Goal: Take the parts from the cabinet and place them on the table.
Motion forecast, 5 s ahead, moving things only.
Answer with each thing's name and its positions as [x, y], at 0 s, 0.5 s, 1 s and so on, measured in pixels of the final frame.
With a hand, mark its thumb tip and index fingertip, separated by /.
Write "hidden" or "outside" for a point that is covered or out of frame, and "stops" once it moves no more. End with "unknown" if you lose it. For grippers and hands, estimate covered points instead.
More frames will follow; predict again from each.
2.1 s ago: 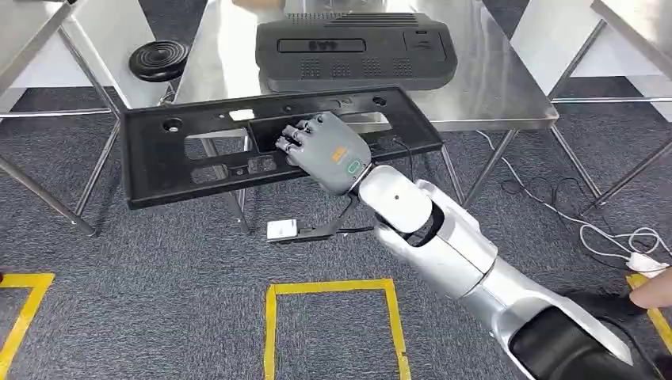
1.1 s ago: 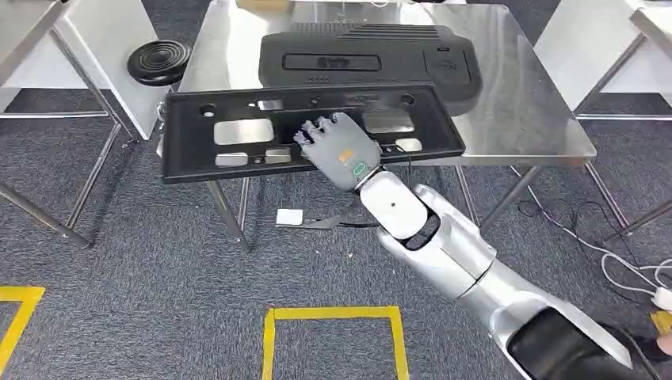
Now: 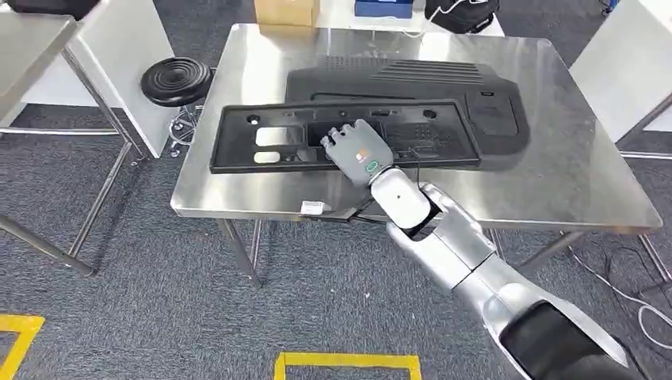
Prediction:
black license plate holder: [343, 135] [355, 134] [412, 140] [444, 140] [464, 144] [436, 164] [422, 176] [407, 188] stops
right robot hand: [331, 157]/[322, 140] [337, 155]/[330, 139] [390, 160]/[382, 141] [423, 163]/[417, 144] [447, 170]/[440, 151] [429, 190]/[420, 171] [419, 207]/[409, 170] [408, 224]/[398, 169] [405, 236]/[400, 186] [390, 241]/[383, 186] [359, 251]/[350, 184]
left hand of person in white: outside outside outside outside [422, 6]/[429, 14] [407, 12]/[415, 20] [418, 15]/[425, 24] [429, 19]/[436, 28] [428, 18]/[434, 26] stops

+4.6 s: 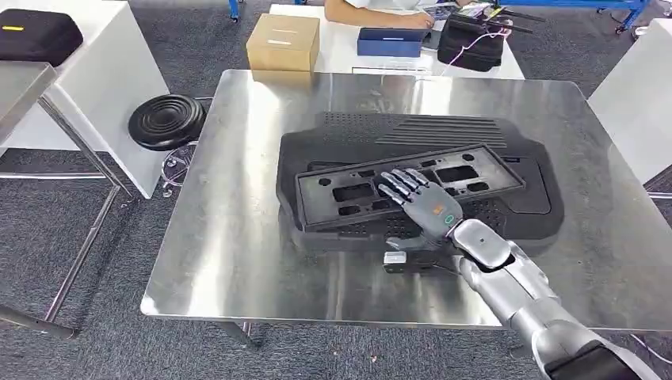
black license plate holder: [407, 188] [407, 188] [407, 188] [407, 188] [407, 188] [407, 188] [403, 174] [397, 156] [396, 134] [401, 107] [394, 88]
right robot hand: [386, 241]/[379, 186] [352, 253]/[343, 184] [415, 268]/[392, 186] [502, 284]/[461, 189] [589, 300]/[531, 192] [617, 306]/[558, 195] [627, 308]/[570, 199] [636, 310]/[580, 202] [640, 311]/[586, 209] [637, 313]/[588, 223] [634, 316]/[590, 233]
left hand of person in white: [427, 16]/[434, 24] [423, 14]/[429, 23] [418, 13]/[424, 23] [412, 12]/[418, 22] [406, 12]/[413, 22] [379, 15]/[386, 24] [368, 14]/[375, 21] [362, 11]/[369, 18] [358, 9]/[365, 16] outside outside

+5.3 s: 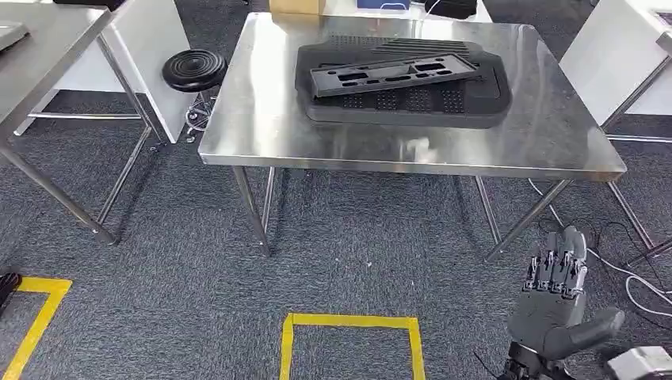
black license plate holder: [394, 76] [387, 59] [386, 42] [383, 29] [376, 18] [365, 3] [346, 1] hidden hidden hidden hidden
left hand of person in navy: outside outside outside outside outside outside outside outside [653, 92]/[648, 89] [604, 79]/[598, 76] [562, 68]/[556, 65]

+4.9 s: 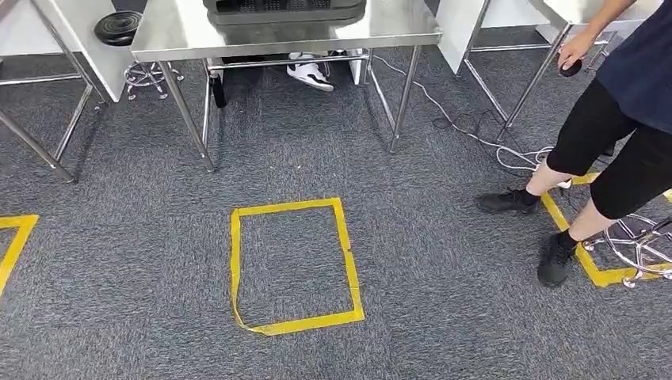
black license plate holder: hidden hidden hidden [136, 4] [78, 11] [32, 13] [15, 10] hidden hidden hidden hidden
left hand of person in navy: [564, 68]/[558, 66] [553, 65]/[548, 63] [508, 51]/[503, 48] [459, 37]/[453, 35] [395, 28]/[390, 27] [334, 20]/[329, 20] [269, 21]/[263, 21] [201, 29]/[193, 28] [133, 42]/[124, 43] [53, 67]/[44, 68] [12, 77]/[3, 78]
right hand of person in navy: outside outside outside [611, 98]/[619, 100] [538, 70]/[545, 71] [470, 46]/[476, 46] [403, 33]/[409, 33] [337, 28]/[343, 28] [276, 29]/[283, 28] [209, 38]/[215, 36] [138, 52]/[144, 53]

